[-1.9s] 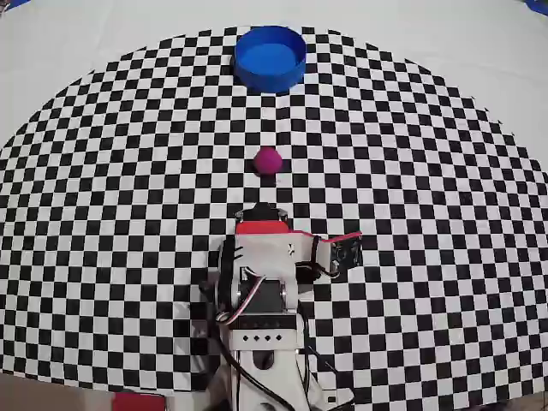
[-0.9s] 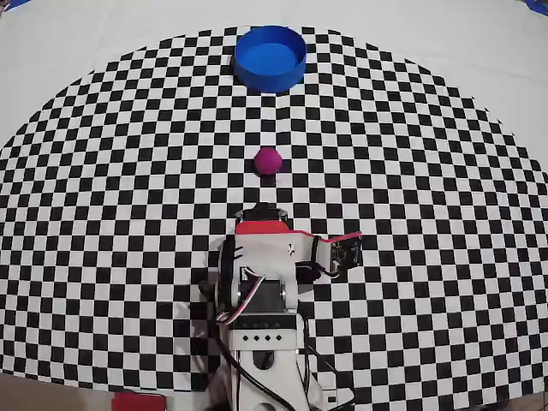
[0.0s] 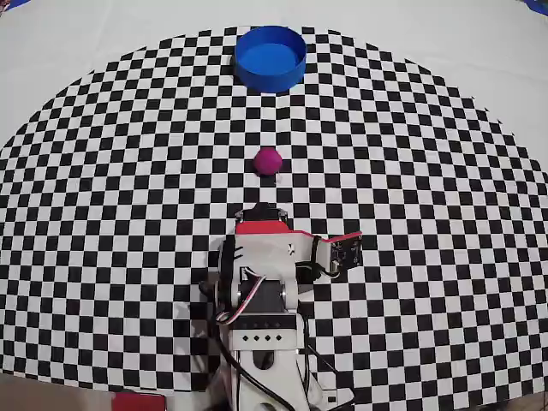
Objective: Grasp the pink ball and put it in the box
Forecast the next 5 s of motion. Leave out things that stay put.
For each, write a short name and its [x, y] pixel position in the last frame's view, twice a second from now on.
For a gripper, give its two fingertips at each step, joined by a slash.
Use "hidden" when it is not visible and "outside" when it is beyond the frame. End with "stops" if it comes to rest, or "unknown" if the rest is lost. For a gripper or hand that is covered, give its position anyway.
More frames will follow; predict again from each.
gripper: [268, 187]/[268, 187] [268, 187]/[268, 187] [268, 187]/[268, 187] [268, 187]/[268, 187] [268, 187]/[268, 187] [268, 167]/[268, 167] [271, 127]/[259, 107] [280, 127]/[243, 116] [288, 126]/[248, 124] [292, 120]/[252, 119] [293, 111]/[252, 110]

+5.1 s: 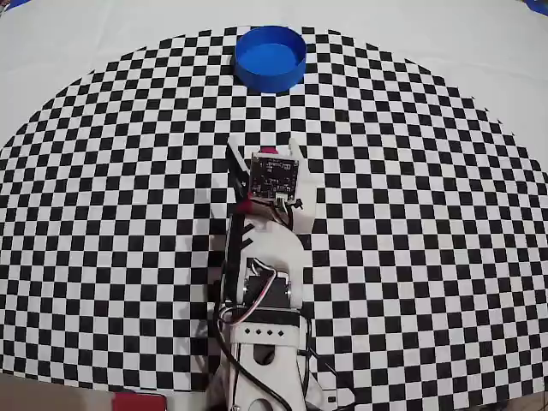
gripper: [293, 113]/[252, 112] [293, 120]/[253, 120] [292, 124]/[254, 124] [293, 133]/[256, 132] [293, 137]/[256, 136] [294, 149]/[259, 148] [294, 145]/[259, 144] [294, 139]/[260, 138] [295, 137]/[261, 137] [295, 133]/[262, 133] [295, 130]/[263, 130]

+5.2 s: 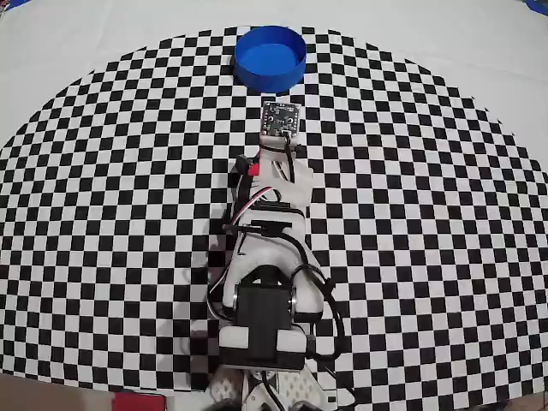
gripper: [295, 130]/[263, 129] [295, 130]/[263, 129] [295, 126]/[264, 126] [298, 125]/[266, 124] [298, 127]/[267, 126] [298, 126]/[267, 125] [297, 127]/[267, 126] [293, 127]/[263, 126] [293, 127]/[279, 126] [294, 126]/[279, 126] [295, 111]/[280, 110]

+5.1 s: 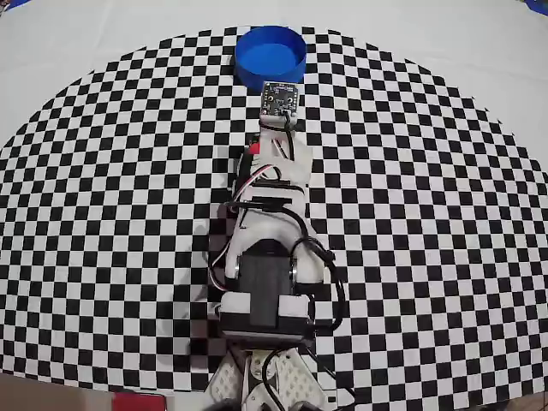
gripper: [295, 109]/[280, 108] [295, 100]/[280, 99] [295, 82]/[280, 81] [287, 61]/[272, 61] [286, 44]/[271, 44] [284, 33]/[269, 34] [284, 21]/[269, 21] [284, 11]/[270, 11] [284, 7]/[270, 7] [284, 4]/[270, 4] [284, 1]/[271, 1]

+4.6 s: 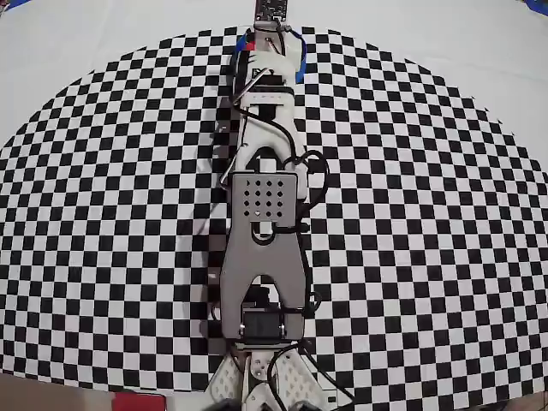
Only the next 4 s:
gripper: [284, 3]/[270, 4] [284, 1]/[271, 1] [286, 2]/[256, 3] [285, 11]/[251, 7] outside [289, 21]/[285, 15] [287, 86]/[287, 85] [264, 165]/[264, 165] [262, 191]/[262, 191]

